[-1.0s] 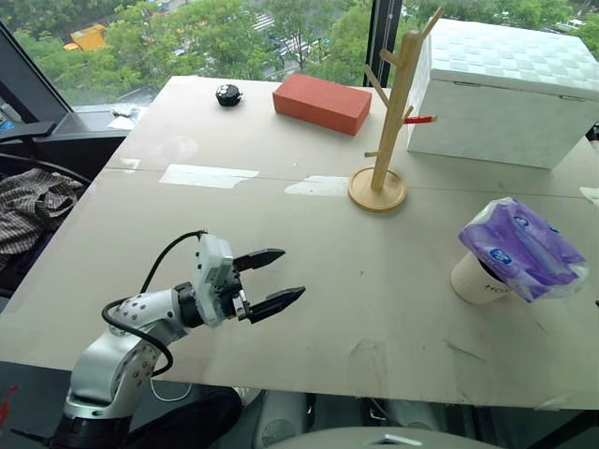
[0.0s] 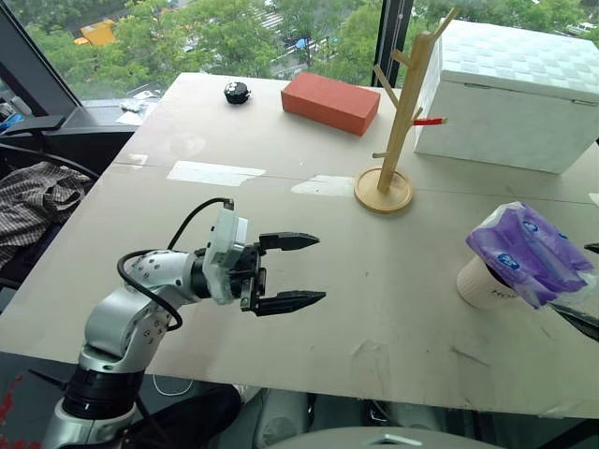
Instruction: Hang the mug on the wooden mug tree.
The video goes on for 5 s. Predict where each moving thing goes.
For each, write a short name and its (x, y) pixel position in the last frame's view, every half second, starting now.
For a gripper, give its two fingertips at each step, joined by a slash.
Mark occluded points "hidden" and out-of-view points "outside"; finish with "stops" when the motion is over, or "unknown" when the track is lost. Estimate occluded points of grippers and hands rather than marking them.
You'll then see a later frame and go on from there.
purple tissue pack: (531, 254) (529, 249) (527, 243) (578, 186) (585, 178) (572, 195) (559, 213) (556, 216) (550, 212) stops
cream ribbed mug: (498, 274) (498, 274) (498, 274) (498, 274) (492, 270) (489, 268) (486, 266) (482, 264) (489, 236) (446, 152) (430, 151)
left gripper: (320, 240)/(327, 294) (319, 245)/(325, 298) (317, 250)/(324, 303) (318, 245)/(325, 299) (324, 239)/(330, 295) (326, 240)/(331, 296) (328, 241)/(331, 297) (327, 240)/(331, 296) (306, 214)/(324, 261) (273, 222)/(296, 263) (265, 226)/(290, 265)
right gripper: (584, 246)/(549, 304) (549, 257)/(524, 297) (537, 263)/(520, 282) outside outside outside (548, 266)/(507, 283) (518, 266)/(504, 278) (524, 225)/(516, 241) (475, 124)/(472, 139) (478, 130)/(469, 149)

